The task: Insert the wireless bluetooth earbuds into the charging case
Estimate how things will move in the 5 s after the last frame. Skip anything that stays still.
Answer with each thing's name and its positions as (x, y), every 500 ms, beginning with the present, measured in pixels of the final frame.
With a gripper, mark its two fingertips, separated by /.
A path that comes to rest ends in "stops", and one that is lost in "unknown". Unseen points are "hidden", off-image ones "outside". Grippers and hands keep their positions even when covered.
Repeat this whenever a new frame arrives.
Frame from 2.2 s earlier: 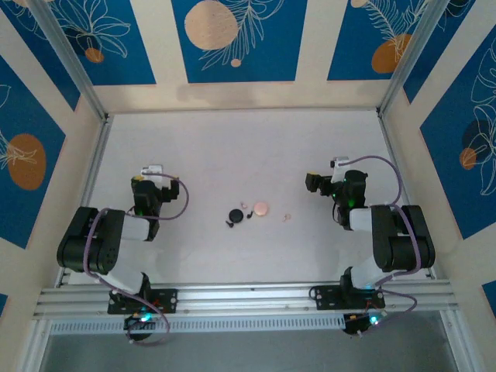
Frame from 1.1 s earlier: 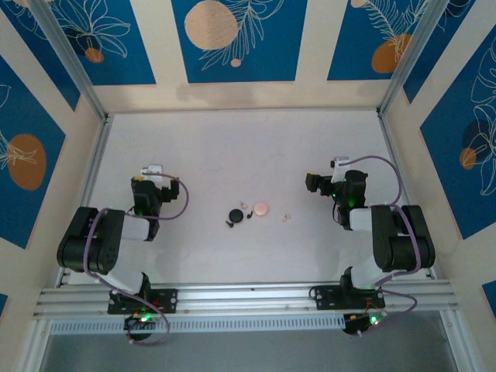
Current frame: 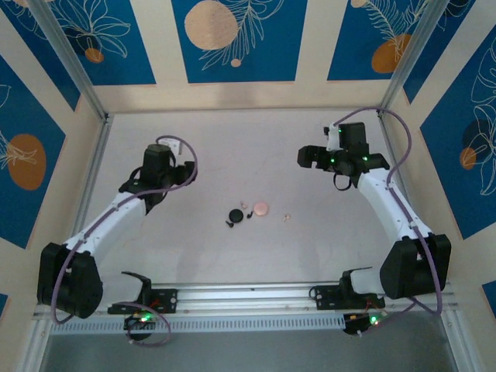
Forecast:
pink charging case: (261, 208) (261, 208) (261, 208) (261, 208) (262, 208) (263, 208) (265, 199) (268, 184) (270, 169) (266, 167) (260, 168)
robot's left gripper: (174, 164)/(192, 165) (195, 186)/(212, 187) (199, 193)/(215, 192) (193, 198)/(209, 194) (194, 198)/(209, 194) (194, 199)/(209, 195) (196, 198)/(209, 195) (214, 181)/(224, 183) (237, 177)/(244, 184) (243, 172)/(250, 181) (248, 170)/(256, 181)
robot's right gripper: (302, 157)/(326, 159) (284, 180)/(303, 184) (266, 197)/(282, 198) (256, 206)/(272, 205) (254, 210)/(269, 207) (256, 209)/(271, 207) (259, 209)/(271, 207) (269, 180)/(279, 184) (266, 164)/(273, 169) (267, 159)/(273, 163) (257, 163)/(262, 167)

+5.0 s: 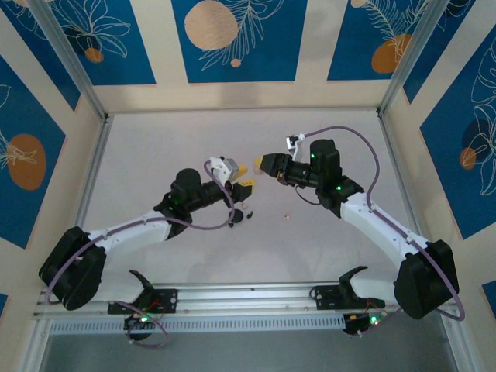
pink charging case: (260, 168) (255, 171) (256, 174) (259, 178) (261, 184) (263, 187) (264, 187) (265, 193) (261, 200) (255, 200) (254, 198)
robot's left gripper: (248, 170)/(256, 181) (251, 167)/(259, 177) (256, 170)/(258, 173) (254, 176)/(256, 179) (260, 188)/(260, 192) (261, 188)/(261, 192) (262, 188)/(262, 192) (258, 182)/(259, 199) (251, 189)/(252, 206) (252, 192)/(252, 207) (253, 199)/(253, 204)
robot's right gripper: (257, 163)/(262, 167) (252, 167)/(258, 171) (251, 166)/(258, 170) (268, 170)/(278, 162) (274, 193)/(275, 176) (269, 198)/(267, 183) (268, 191)/(267, 186) (270, 195)/(270, 190) (266, 202)/(266, 198) (259, 205)/(259, 201) (258, 203)/(258, 197)

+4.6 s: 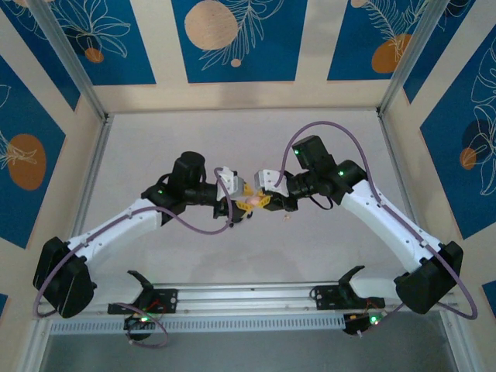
robot's right gripper: (258, 204)/(258, 199) (258, 203)/(258, 192) (263, 187)/(265, 174) (278, 172)/(285, 165) (289, 198)/(299, 202) (285, 209)/(295, 212) (283, 213)/(293, 215) (283, 214)/(291, 216) (284, 216)/(291, 217) (283, 203)/(288, 205) (284, 209)/(294, 212)

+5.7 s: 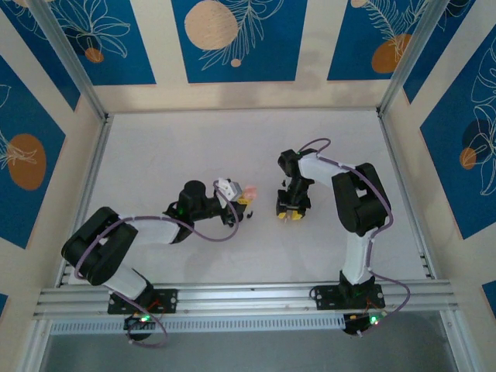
pink charging case: (249, 193) (249, 193) (250, 195) (256, 198) (261, 196) (261, 195) (263, 192) stops
pink earbud: (287, 218) (288, 218) (288, 216) hidden hidden hidden hidden hidden hidden hidden (268, 193)
robot's left gripper: (249, 197)/(250, 200) (249, 197)/(250, 200) (249, 198)/(250, 202) (257, 203)/(258, 206) (262, 200)/(263, 203) (262, 198)/(264, 201) stops
robot's right gripper: (283, 217)/(293, 218) (286, 218)/(292, 218) (286, 214)/(291, 215) (286, 199)/(291, 200) (281, 186)/(285, 188) (272, 187)/(276, 188) (270, 189)/(274, 190) (268, 188)/(272, 190) (265, 190)/(271, 191) (262, 189)/(274, 191) (272, 180)/(280, 182)

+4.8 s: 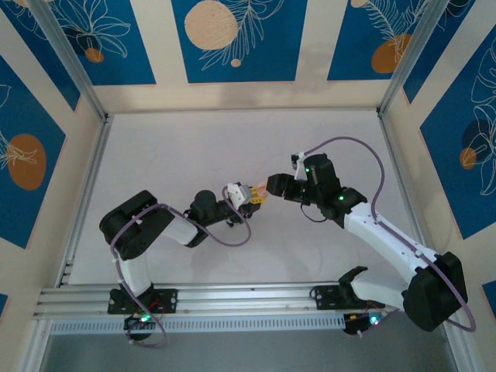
pink charging case: (263, 190) (266, 191) (267, 191) (266, 190) (266, 190) (266, 190) (267, 190) (267, 190) (267, 190) (266, 191) (248, 188)
pink earbud: (267, 192) (269, 193) (270, 193) (269, 192) (269, 192) (269, 192) (270, 192) (270, 192) (270, 193) (269, 193) (251, 190)
robot's left gripper: (263, 193)/(265, 196) (267, 195)/(268, 199) (267, 195)/(268, 199) (267, 194)/(269, 198) (267, 193)/(269, 197) (267, 194)/(268, 198) (267, 194)/(268, 198) (267, 194)/(268, 198) (267, 194)/(269, 198) (267, 196)/(268, 199) (251, 190)/(253, 193)
robot's right gripper: (267, 183)/(278, 186) (283, 174)/(289, 176) (277, 181)/(281, 183) (272, 184)/(275, 186) (271, 186)/(274, 188) (270, 189)/(274, 190) (272, 189)/(278, 190) (276, 185)/(279, 185) (273, 186)/(275, 186) (270, 191)/(273, 191) (268, 180)/(276, 181)

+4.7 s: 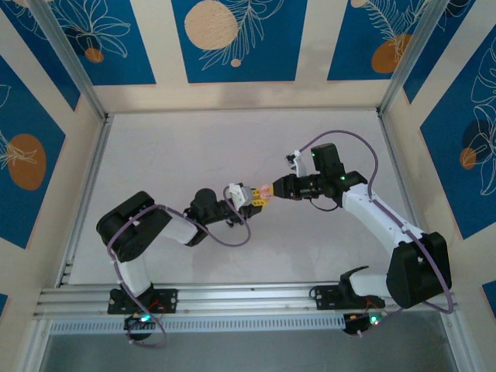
pink charging case: (266, 191) (236, 185) (217, 180) (205, 177) (205, 177) (206, 178) (210, 177) stops
pink earbud: (269, 194) (239, 187) (220, 182) (208, 179) (208, 179) (209, 180) (213, 179) stops
pink earbud: hidden (244, 205) (244, 205) (245, 206) (247, 206) (261, 210) (278, 222) (281, 225) stops
robot's left gripper: (266, 196)/(268, 199) (241, 188)/(243, 191) (209, 183)/(212, 185) (204, 181)/(207, 183) (203, 182)/(206, 184) (205, 182)/(208, 183) (209, 182)/(212, 183) stops
robot's right gripper: (270, 191)/(273, 192) (264, 181)/(272, 181) (249, 198)/(258, 199) (242, 204)/(252, 204) (242, 206)/(250, 205) (254, 207)/(260, 207) (277, 223)/(282, 223) (274, 208)/(287, 209) (270, 206)/(282, 207) (270, 214)/(281, 215) (269, 219)/(279, 220)

